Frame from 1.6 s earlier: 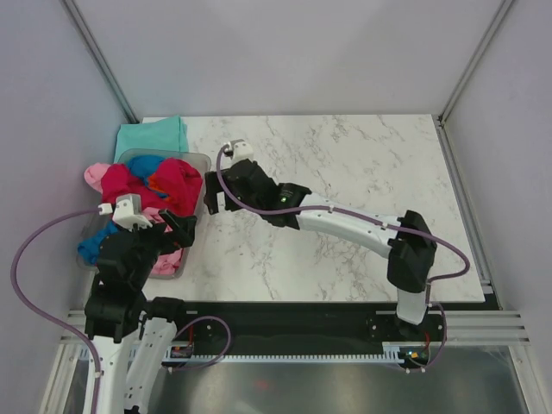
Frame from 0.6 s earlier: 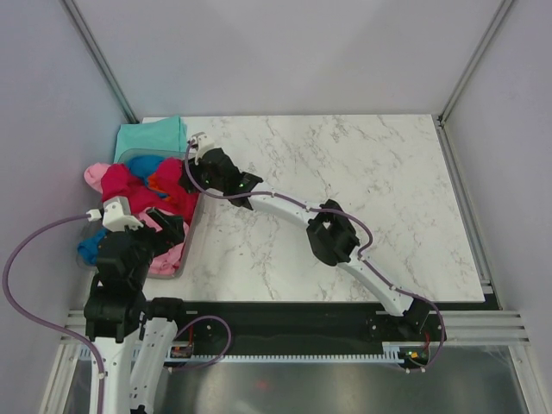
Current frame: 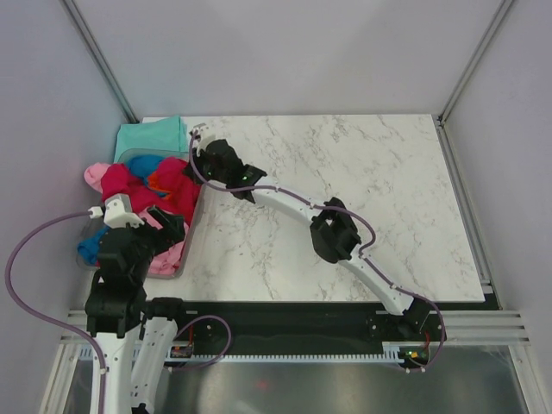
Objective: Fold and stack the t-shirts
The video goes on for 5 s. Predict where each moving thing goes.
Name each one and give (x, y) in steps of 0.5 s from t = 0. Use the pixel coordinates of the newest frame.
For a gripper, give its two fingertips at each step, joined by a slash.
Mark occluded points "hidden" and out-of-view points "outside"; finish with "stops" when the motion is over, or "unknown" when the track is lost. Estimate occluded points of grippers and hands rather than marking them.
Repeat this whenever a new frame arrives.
red t-shirt: (177, 185) (249, 197) (322, 208) (386, 219) (375, 217) (363, 215) (352, 213) stops
robot's left gripper: (156, 226)/(181, 215) (156, 226)/(180, 214) (161, 226)/(185, 214) (163, 225)/(187, 214) (168, 224)/(192, 215) stops
robot's right gripper: (185, 170)/(185, 170) (287, 50)/(287, 50) (314, 215)/(343, 214) (353, 202)/(381, 213) (351, 233)/(365, 239) (305, 184)/(305, 184) (342, 166)/(344, 166) (310, 239)/(323, 239) (301, 239)/(313, 238) (306, 236)/(318, 235) (310, 240)/(319, 239)

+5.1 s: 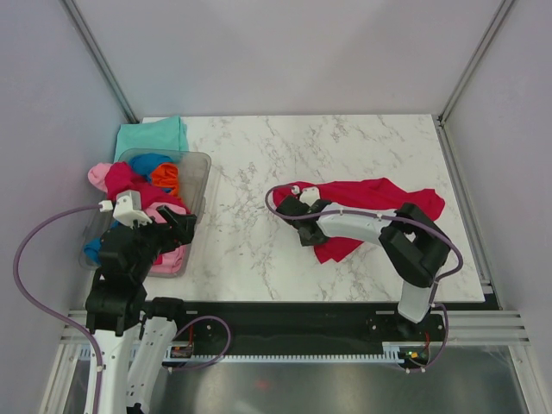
red t-shirt: (352, 213) (349, 209) (353, 207) (370, 218) (369, 215) (373, 210) (368, 222) (372, 224) (338, 214) (298, 211) (298, 211)
robot's left gripper: (169, 222)/(194, 214) (169, 222)/(193, 215) (169, 222)/(194, 214) (232, 232)/(252, 233) (290, 264)/(314, 276) (333, 257)/(333, 257) (301, 209)/(301, 209) (238, 185)/(238, 185) (247, 116)/(256, 119) (225, 173)/(250, 172) (228, 215)/(251, 215)
robot's right gripper: (313, 240)/(320, 239) (300, 222)/(300, 222) (329, 149)/(329, 149) (388, 195)/(388, 195) (394, 169)/(394, 169) (395, 164)/(395, 164) (479, 156)/(479, 156) (516, 154)/(516, 154) (387, 69)/(419, 66) (374, 146)/(402, 151) (341, 205)/(366, 210)

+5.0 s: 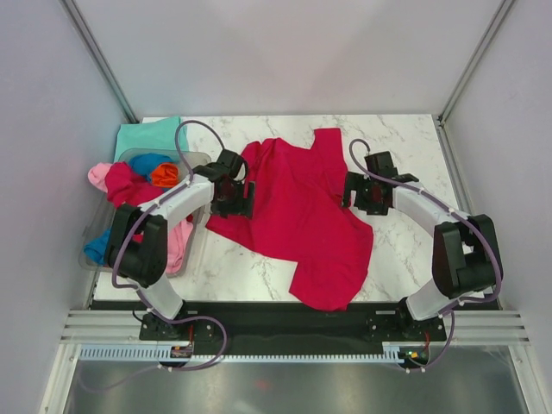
red t-shirt: (298, 211) (298, 211) (307, 206) (309, 204) (305, 205) stops
robot's left gripper: (227, 216)/(250, 217) (221, 219)/(244, 217) (231, 215)/(231, 215) (222, 213)/(239, 208) (226, 234)/(238, 231) (231, 251)/(240, 251) (236, 245)/(244, 246) (230, 241)/(241, 243) (234, 238)/(234, 238) (233, 229)/(233, 229) (223, 229)/(223, 229)
robot's right gripper: (342, 207)/(367, 212) (334, 181)/(357, 186) (346, 179)/(346, 179) (390, 145)/(404, 153) (373, 173)/(391, 181) (336, 232)/(355, 236) (327, 239)/(344, 242) (323, 236)/(340, 238) (323, 235)/(339, 237) (336, 237)/(357, 242) (334, 287)/(355, 293)

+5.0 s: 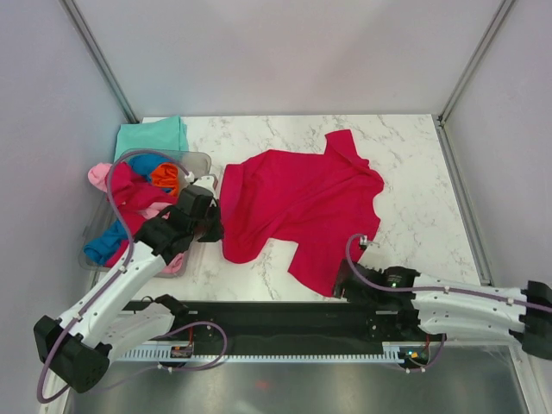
red t-shirt: (304, 205) (304, 205) (303, 207) (295, 213) (290, 208) (321, 193) (352, 178) (357, 204) (259, 233) (348, 194) (295, 214)
robot's left gripper: (223, 229)/(223, 229) (225, 229)/(225, 229) (227, 230)/(227, 230) (190, 166)/(190, 166) (135, 133)/(135, 133) (183, 103)/(183, 103) (232, 118)/(232, 118) (215, 117)/(215, 117) (192, 154)/(192, 154) (169, 167)/(169, 167) (167, 153)/(167, 153)
robot's right gripper: (333, 290)/(354, 295) (329, 287)/(343, 291) (336, 280)/(336, 280) (369, 169)/(369, 169) (550, 126)/(550, 126) outside (455, 64)/(455, 64) (363, 231)/(363, 231) (348, 119)/(348, 119) (471, 104)/(471, 104) (417, 118)/(417, 118)

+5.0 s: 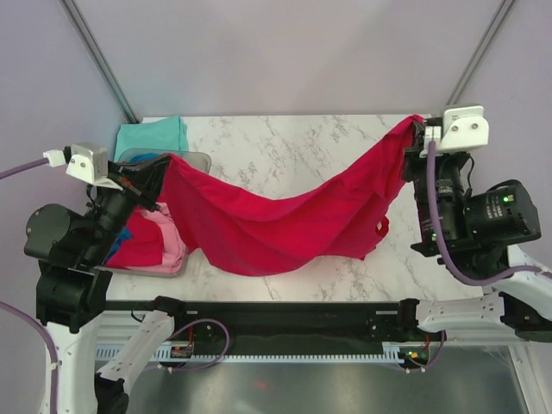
red t-shirt: (290, 216) (291, 207) (306, 187) (307, 179) (307, 179) (307, 179) (307, 179) (312, 177) (326, 175) (326, 180) (326, 181)
robot's left gripper: (167, 153)/(167, 153) (139, 145)/(139, 145) (220, 111)/(222, 110) (219, 140)/(241, 131) (214, 210)/(237, 205) (218, 214)/(238, 208) (229, 213)/(229, 213) (228, 202)/(228, 202) (227, 168)/(227, 168) (225, 205)/(247, 201) (223, 206)/(242, 202)
robot's right gripper: (418, 117)/(418, 117) (459, 81)/(459, 81) (386, 98)/(410, 98) (390, 116)/(418, 120) (379, 209)/(405, 218) (374, 228)/(397, 240) (377, 230)/(391, 239) (390, 233)/(390, 233) (421, 187)/(421, 187) (405, 187)/(424, 201) (400, 231)/(413, 242)

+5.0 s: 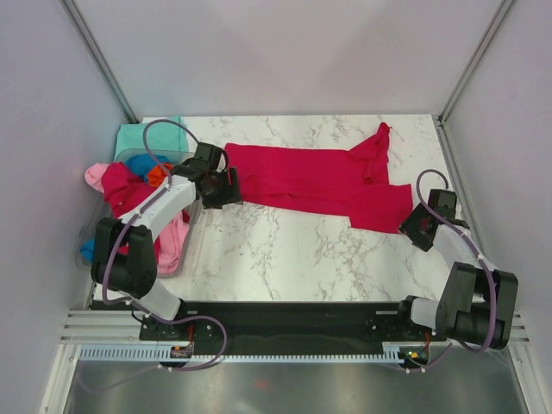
red t-shirt: (326, 181) (326, 181) (326, 181) (326, 179) (332, 174) (303, 200) (333, 274) (321, 252) (307, 226) (305, 223) (320, 211)
robot's left gripper: (223, 206)/(242, 202) (229, 200)/(245, 195) (235, 193)/(248, 189) (244, 180)/(244, 180) (218, 140)/(218, 140) (162, 144)/(162, 144) (182, 172)/(182, 172) (227, 155)/(235, 151) (218, 154)/(240, 143) (224, 189)/(249, 181) (235, 203)/(259, 197)
robot's right gripper: (400, 231)/(413, 242) (411, 230)/(411, 230) (407, 228)/(407, 228) (405, 227)/(405, 227) (454, 165)/(454, 165) outside outside (395, 122)/(410, 124) (381, 137)/(403, 141) (357, 188)/(376, 195) (387, 157)/(403, 164)

